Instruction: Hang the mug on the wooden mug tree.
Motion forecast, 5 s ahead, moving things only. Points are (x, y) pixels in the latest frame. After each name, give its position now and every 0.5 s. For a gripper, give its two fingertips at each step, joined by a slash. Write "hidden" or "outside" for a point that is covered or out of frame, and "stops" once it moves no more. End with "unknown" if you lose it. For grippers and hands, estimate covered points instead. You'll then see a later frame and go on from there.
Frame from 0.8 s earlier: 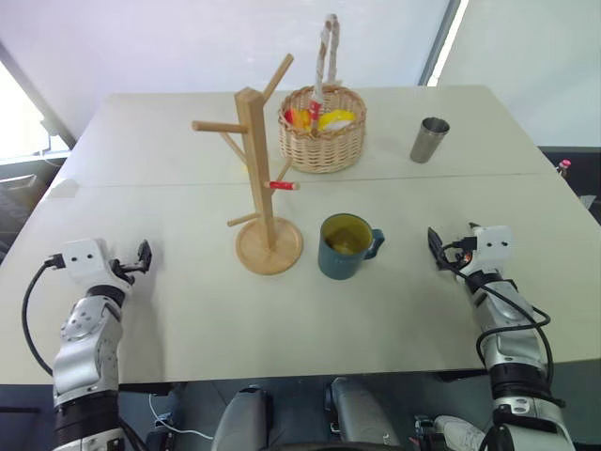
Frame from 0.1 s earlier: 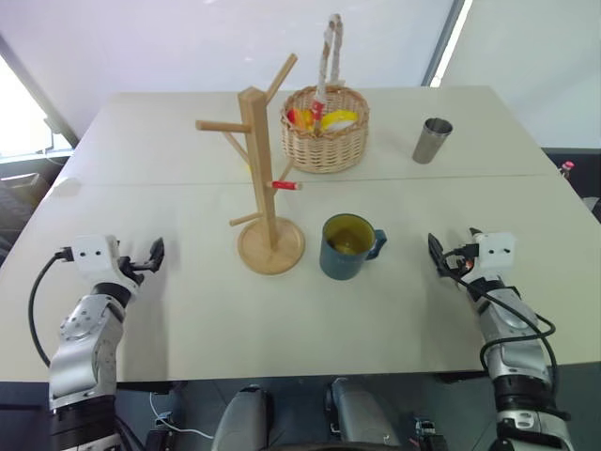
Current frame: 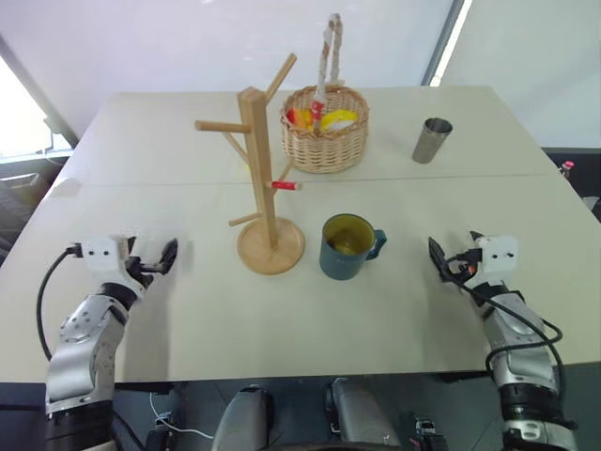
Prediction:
blue mug with yellow-green interior: (347, 246) (347, 246) (347, 246) (348, 248) (348, 257) (337, 256) (307, 235) (292, 220) (288, 218) stops
left gripper: (134, 237)/(176, 239) (177, 252)/(211, 269) (220, 268)/(246, 299) (246, 276)/(268, 317) (248, 271)/(270, 312) (250, 260)/(272, 301) (236, 241)/(260, 280) (231, 233)/(256, 273) (226, 229)/(253, 268) (222, 226)/(250, 262) (208, 224)/(239, 253)
right gripper: (429, 237)/(470, 231) (406, 241)/(444, 229) (383, 245)/(418, 227) (367, 249)/(396, 228) (369, 244)/(382, 232) (357, 224)/(362, 215) (322, 194)/(326, 184) (305, 181)/(309, 172) (312, 177)/(322, 159) (325, 175)/(340, 145) (348, 198)/(369, 165)

